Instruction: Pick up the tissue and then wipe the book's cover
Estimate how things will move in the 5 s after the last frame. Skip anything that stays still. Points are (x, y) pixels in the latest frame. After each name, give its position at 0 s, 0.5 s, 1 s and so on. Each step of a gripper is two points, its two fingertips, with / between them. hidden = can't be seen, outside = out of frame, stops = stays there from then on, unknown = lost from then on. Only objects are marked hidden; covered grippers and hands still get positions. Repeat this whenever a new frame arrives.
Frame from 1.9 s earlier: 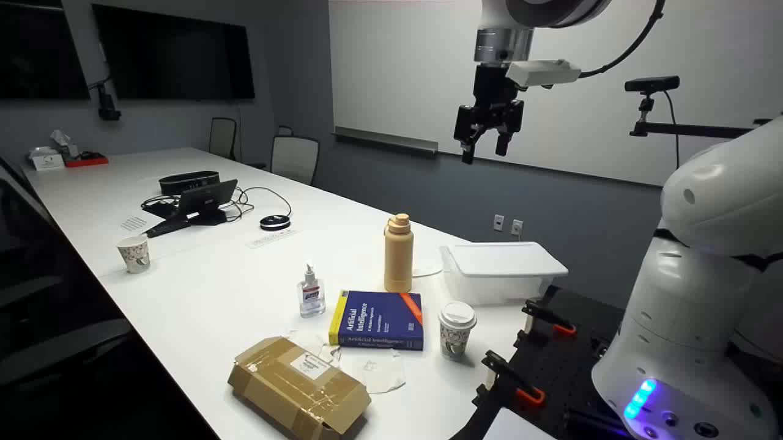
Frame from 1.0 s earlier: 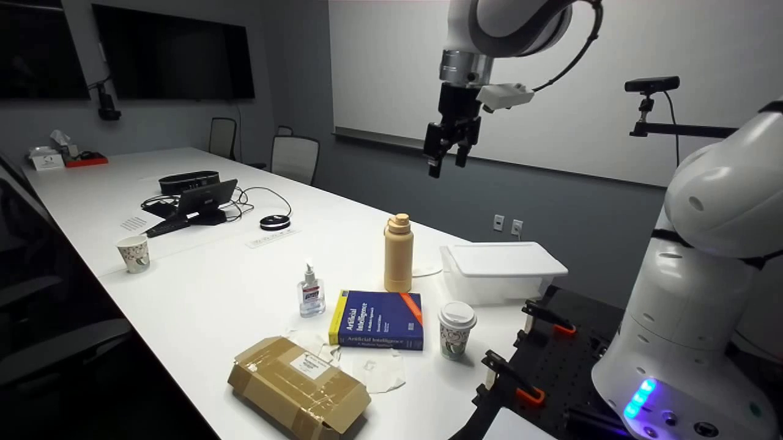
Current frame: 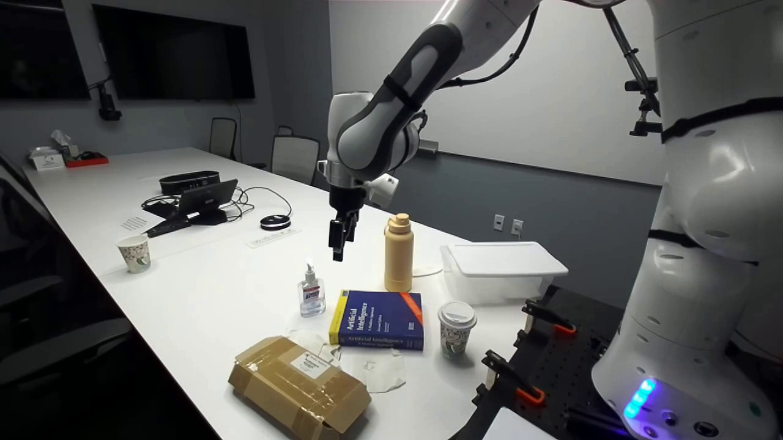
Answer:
white tissue: (313, 347) (313, 347) (313, 347) (313, 347) (313, 347) (313, 347) (313, 347) (312, 346) (307, 342) (302, 324) (309, 296)
gripper: (349, 241)/(339, 259) (332, 278)/(325, 297) (330, 310)/(323, 329) (318, 330)/(312, 349) (315, 331)/(310, 349) (320, 327)/(314, 345) (322, 332)/(317, 350) (320, 342)/(316, 356) (316, 348)/(315, 352) (305, 324)/(305, 325) (314, 301)/(313, 302)

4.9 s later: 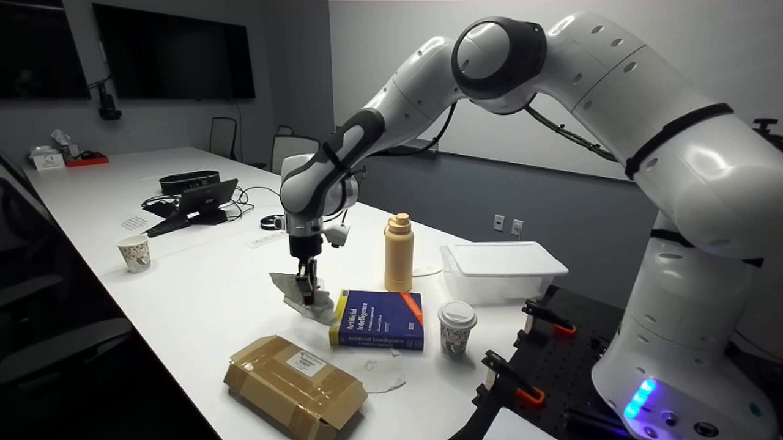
white tissue: (303, 297) (346, 293) (369, 295) (369, 305) (361, 308) (362, 300) (375, 301) (370, 312) (375, 312) (388, 301) (393, 298)
gripper: (310, 302)/(309, 303) (350, 292)/(350, 293) (380, 298)/(380, 298) (373, 304)/(372, 305) (366, 313)/(366, 314) (364, 300)/(364, 301) (381, 302)/(381, 303) (372, 314)/(372, 315) (381, 313)/(381, 314) (393, 299)/(393, 300) (396, 294)/(395, 296)

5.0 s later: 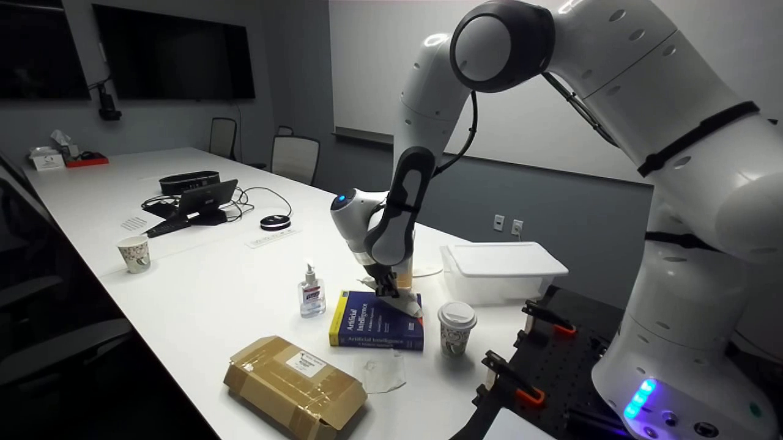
white tissue: (393, 298) (392, 301) (386, 307) (385, 307) (395, 297) (404, 299) (400, 309) (391, 316) (382, 306) (375, 299) (368, 302)
gripper: (396, 294)/(395, 296) (394, 298)/(393, 299) (385, 312)/(385, 313) (387, 308)/(387, 309) (400, 293)/(400, 294) (411, 301)/(411, 302) (407, 309)/(406, 310) (396, 319)/(395, 320) (384, 305)/(384, 307) (379, 292)/(379, 293) (373, 304)/(373, 305)

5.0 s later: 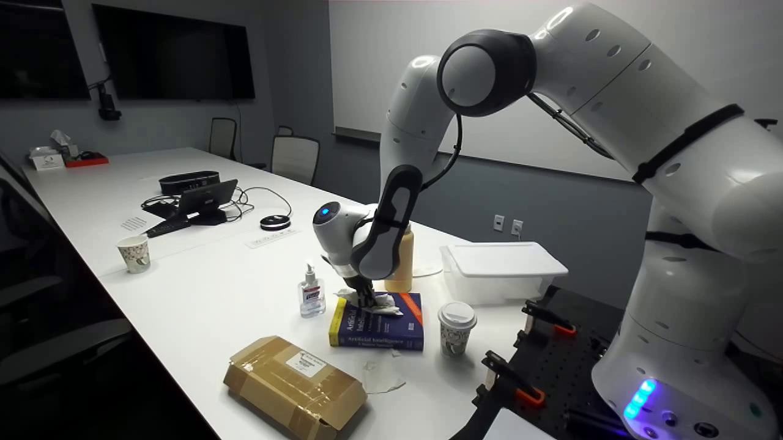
white tissue: (368, 302) (361, 315) (356, 303) (355, 294) (348, 305) (340, 316) (327, 322) (311, 319) (298, 318) (298, 324) (298, 331)
gripper: (373, 304)/(373, 305) (364, 316)/(364, 317) (357, 302)/(357, 304) (357, 292)/(357, 293) (355, 304)/(355, 305) (344, 321)/(344, 322) (330, 317)/(329, 318) (303, 306)/(303, 308) (303, 319)/(303, 321) (299, 314)/(297, 323) (301, 289)/(295, 308)

